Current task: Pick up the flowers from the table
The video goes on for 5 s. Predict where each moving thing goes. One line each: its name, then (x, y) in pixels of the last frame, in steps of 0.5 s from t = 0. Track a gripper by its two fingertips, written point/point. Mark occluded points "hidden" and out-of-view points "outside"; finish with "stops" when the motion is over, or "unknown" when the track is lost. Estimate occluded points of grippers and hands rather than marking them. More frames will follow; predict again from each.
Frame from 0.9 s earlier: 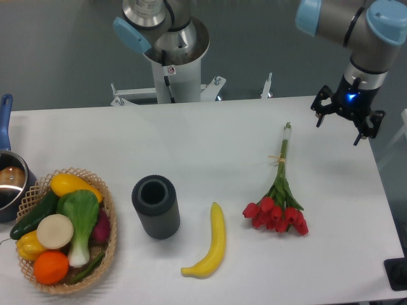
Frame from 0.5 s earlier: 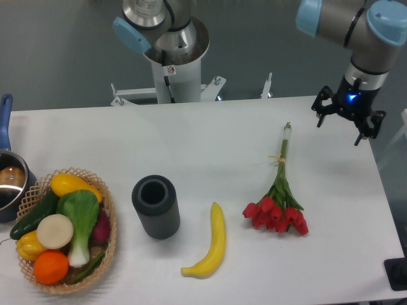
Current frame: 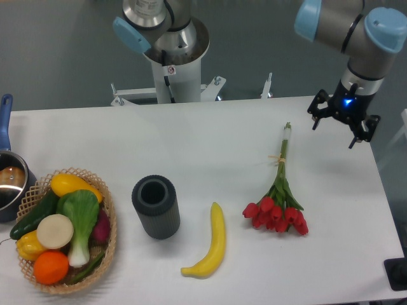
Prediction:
bouquet of red tulips: (278, 193) (278, 193) (278, 193) (278, 193) (278, 193) (278, 193) (278, 193) (277, 193) (276, 192) (275, 192) (286, 188)
gripper: (351, 145)/(317, 128) (338, 161)/(304, 148) (336, 180)/(302, 171) (321, 189)/(288, 180) (307, 188)/(276, 177) (295, 191)/(264, 179) (290, 190)/(260, 179) (288, 188)/(260, 177) (281, 187)/(265, 181) (280, 186)/(271, 183) (295, 175)/(284, 172)

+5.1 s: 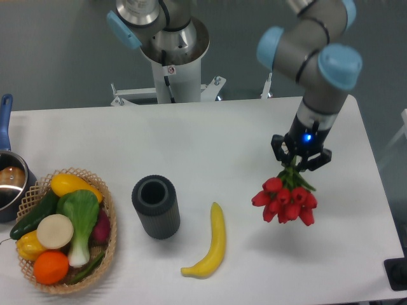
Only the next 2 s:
bouquet of red tulips: (287, 187) (286, 170) (270, 153) (255, 135) (242, 121)
gripper: (297, 174)/(286, 170) (292, 163)/(276, 159) (264, 156)/(247, 148) (245, 154)/(228, 144) (247, 152)/(230, 142)

